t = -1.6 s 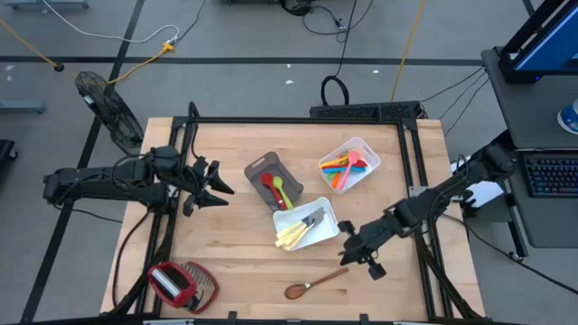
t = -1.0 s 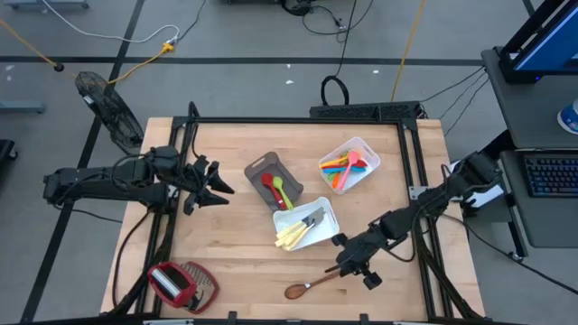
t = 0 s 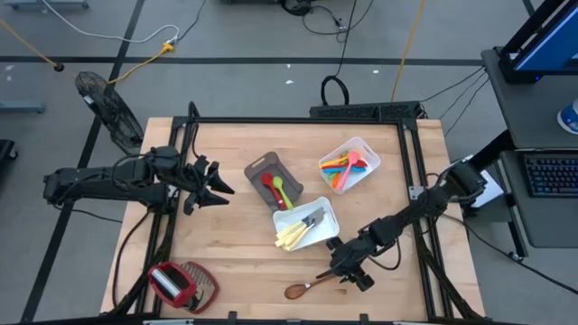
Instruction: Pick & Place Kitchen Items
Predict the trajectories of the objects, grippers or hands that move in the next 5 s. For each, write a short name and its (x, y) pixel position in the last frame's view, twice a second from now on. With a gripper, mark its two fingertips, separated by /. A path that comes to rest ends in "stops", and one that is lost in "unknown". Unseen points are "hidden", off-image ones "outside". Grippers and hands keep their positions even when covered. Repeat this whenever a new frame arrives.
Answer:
brown wooden spoon: (315, 283) (319, 284) (322, 285) (332, 283) (332, 292) (305, 259) (297, 211) (296, 184) (286, 173) (281, 172) (285, 177)
robot's right gripper: (340, 283)/(333, 274) (340, 270)/(336, 263) (344, 269)/(344, 267) (348, 278)/(347, 277) (349, 287)/(348, 285) (323, 266)/(323, 266) (308, 208)/(308, 209) (303, 184)/(303, 185) (288, 174)/(289, 175) (283, 171)/(285, 173) (282, 169)/(285, 174)

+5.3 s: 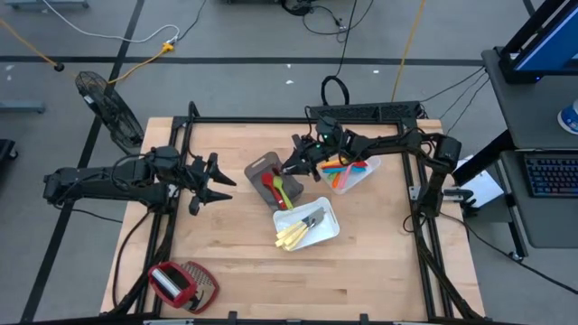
robot's left gripper: (237, 185)/(233, 197) (237, 185)/(233, 197) (237, 185)/(233, 197) (237, 185)/(233, 197) (237, 185)/(233, 197) (223, 186)/(218, 199) (217, 189)/(211, 203) (219, 191)/(213, 204) (220, 193)/(215, 206) (227, 184)/(225, 197) (227, 181)/(226, 194)
robot's right gripper: (281, 168)/(284, 173) (280, 172)/(283, 176) (280, 172)/(283, 175) (281, 170)/(281, 171) (291, 173)/(291, 173) (312, 170)/(312, 170) (332, 176)/(332, 176) (356, 173)/(356, 173) (368, 170)/(368, 170) (361, 176)/(361, 176) (360, 177)/(360, 177)

